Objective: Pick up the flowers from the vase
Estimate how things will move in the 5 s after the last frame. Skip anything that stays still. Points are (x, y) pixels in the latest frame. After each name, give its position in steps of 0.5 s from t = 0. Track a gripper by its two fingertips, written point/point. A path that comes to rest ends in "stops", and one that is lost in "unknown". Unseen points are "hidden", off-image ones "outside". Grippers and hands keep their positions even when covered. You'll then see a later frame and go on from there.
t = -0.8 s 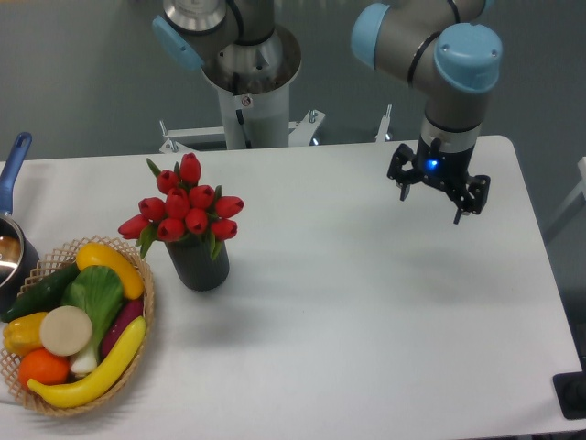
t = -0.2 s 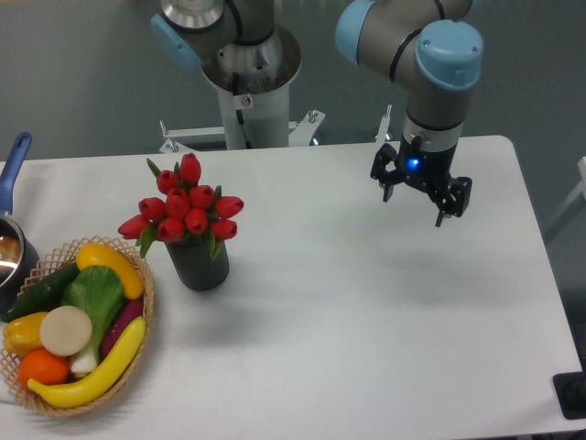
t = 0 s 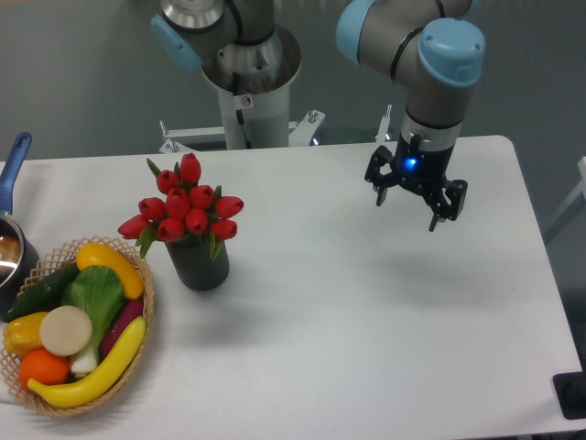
red tulip bouquet: (184, 212) (184, 212) (184, 212) (184, 212) (184, 212) (184, 212) (184, 212) (184, 212) (180, 208) (174, 201) (170, 192)
gripper: (432, 226)/(384, 203) (411, 228)/(361, 205) (366, 229)/(318, 203) (311, 228)/(265, 197) (259, 227)/(218, 190) (242, 226)/(202, 186) (230, 224)/(193, 185) (213, 234)/(180, 192) (193, 237)/(170, 205) (179, 223)/(174, 216) (175, 214)/(171, 207)

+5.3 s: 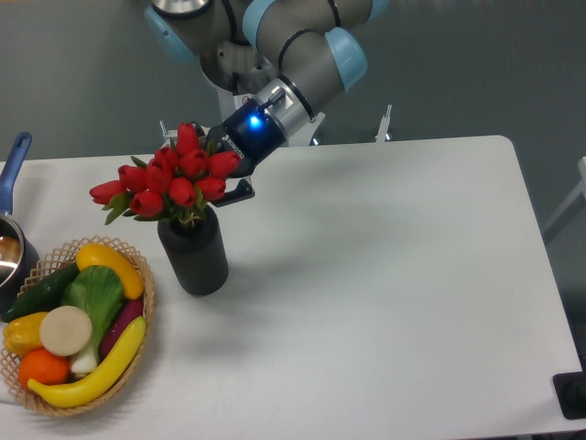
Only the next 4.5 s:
red tulip bouquet: (170, 182) (180, 171) (201, 158) (229, 142) (272, 128) (332, 123) (386, 148) (422, 176) (421, 201) (399, 221)
gripper: (176, 205)/(170, 198) (185, 198)/(179, 191) (198, 185)/(190, 177) (218, 173)/(210, 165) (258, 159)/(249, 151) (317, 155)/(308, 148) (372, 178)/(365, 175) (416, 190)/(407, 188) (433, 200)/(419, 198) (411, 206)/(399, 202)

